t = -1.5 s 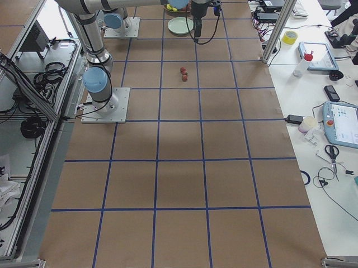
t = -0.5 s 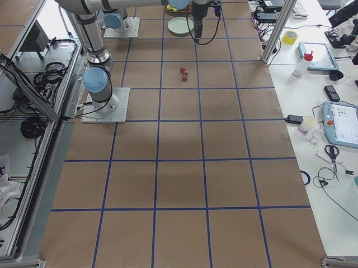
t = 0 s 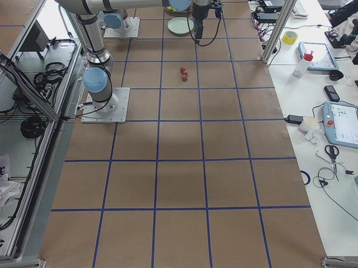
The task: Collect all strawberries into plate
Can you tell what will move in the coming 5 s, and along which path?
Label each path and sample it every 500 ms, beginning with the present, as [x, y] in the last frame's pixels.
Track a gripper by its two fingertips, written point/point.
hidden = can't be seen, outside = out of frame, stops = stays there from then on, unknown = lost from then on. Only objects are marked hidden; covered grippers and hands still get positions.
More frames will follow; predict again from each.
red strawberry: [182, 70] [182, 70] [182, 70] [182, 70] [182, 70] [182, 70] [182, 70] [183, 69] [185, 66] [187, 58] [188, 50]
robot's right gripper: [196, 32]/[197, 43] [200, 34]/[197, 45] [202, 39]/[196, 48] [196, 48]/[189, 57] [189, 58]/[180, 65] [187, 63]/[178, 68] [186, 66]/[178, 71] [184, 68]/[180, 70] [186, 64]/[183, 66] [186, 51]/[183, 54] [188, 45]/[185, 47]

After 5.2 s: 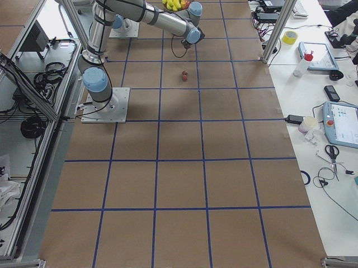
red strawberry: [185, 73] [185, 73] [185, 73] [185, 73] [185, 73] [185, 73] [185, 73] [185, 71] [186, 65] [186, 60] [184, 56]
robot's right gripper: [188, 45]/[185, 47] [190, 44]/[184, 49] [193, 43]/[184, 50] [194, 51]/[185, 56] [189, 64]/[179, 68] [187, 68]/[178, 72] [187, 70]/[178, 73] [184, 72]/[180, 73] [186, 68]/[183, 69] [185, 52]/[182, 54] [183, 44]/[180, 46]

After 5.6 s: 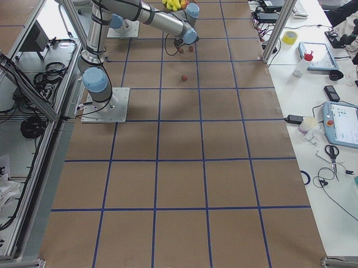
red strawberry: [185, 78] [185, 78] [185, 78] [185, 78] [185, 78] [185, 78] hidden hidden hidden hidden [186, 56]
robot's right gripper: [185, 44]/[177, 47] [189, 46]/[181, 52] [187, 60]/[183, 68] [184, 72]/[181, 81] [185, 73]/[183, 82] [185, 76]/[184, 80] [188, 65]/[187, 69] [189, 51]/[187, 54] [188, 51]/[186, 54] [189, 49]/[183, 56] [193, 49]/[187, 56]

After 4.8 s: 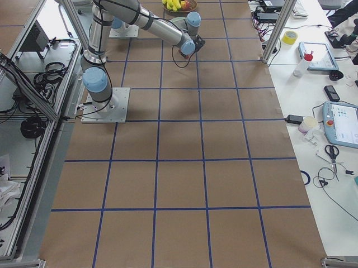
red strawberry: hidden hidden [191, 49] [191, 49] [191, 49] [191, 49] [191, 49] [192, 45] [192, 37] [189, 29] [185, 22]
robot's left gripper: outside/[182, 1] outside/[186, 2] [189, 7]/[192, 14] [190, 20]/[194, 26] [187, 33]/[191, 39] [187, 41]/[190, 48] [189, 45]/[193, 51] [193, 46]/[194, 48] [194, 32]/[195, 34] [189, 18]/[190, 21] [185, 17]/[186, 20]
robot's right gripper: [190, 49]/[184, 56] [197, 48]/[192, 57] [199, 39]/[196, 48] [199, 21]/[199, 32] [197, 25]/[199, 35] [200, 28]/[202, 39] stops

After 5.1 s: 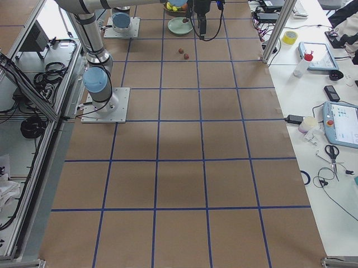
red strawberry: [181, 51] [181, 51] [181, 51] [181, 51] [181, 51] [181, 50] [182, 46] [187, 31] [189, 21] [187, 21] [184, 22]
robot's left gripper: [185, 16]/[186, 20] [187, 13]/[188, 20] [187, 21]/[188, 28] [184, 31]/[185, 39] [181, 40]/[182, 47] [180, 44]/[181, 50] [182, 46]/[182, 49] [191, 29]/[192, 31] [187, 19]/[187, 21] [183, 18]/[183, 21] [186, 14]/[186, 21]

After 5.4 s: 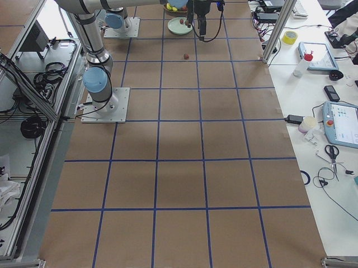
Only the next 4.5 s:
red strawberry: [186, 56] [186, 56] [186, 56] [186, 56] [192, 44] [192, 30] [186, 19] [179, 23] [173, 26] [173, 26]
robot's left gripper: [187, 20]/[188, 26] [186, 36]/[189, 42] [184, 47]/[187, 53] [184, 52]/[186, 56] [190, 47]/[191, 49] [193, 24]/[194, 26] [185, 17]/[186, 20] [184, 14]/[185, 19] [190, 0]/[192, 6] outside

